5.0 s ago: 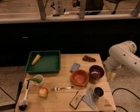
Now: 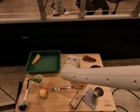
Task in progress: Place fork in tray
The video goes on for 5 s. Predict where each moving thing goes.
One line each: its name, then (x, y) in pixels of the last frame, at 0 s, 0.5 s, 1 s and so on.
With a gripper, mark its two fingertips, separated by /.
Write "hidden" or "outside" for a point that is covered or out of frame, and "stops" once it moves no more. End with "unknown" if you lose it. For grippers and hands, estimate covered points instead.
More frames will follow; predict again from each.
robot's right gripper: (78, 87)/(70, 73) (75, 87)/(67, 72) (73, 87)/(65, 72) (70, 86)/(63, 71) (69, 85)/(61, 71) (68, 84)/(61, 70) (66, 84)/(59, 70) (65, 84)/(58, 70) stops

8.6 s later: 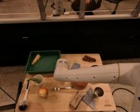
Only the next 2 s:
robot's right gripper: (62, 85)/(60, 69) (61, 84)/(60, 69) (61, 86)/(59, 71) (61, 91)/(59, 76) (61, 93)/(59, 79)

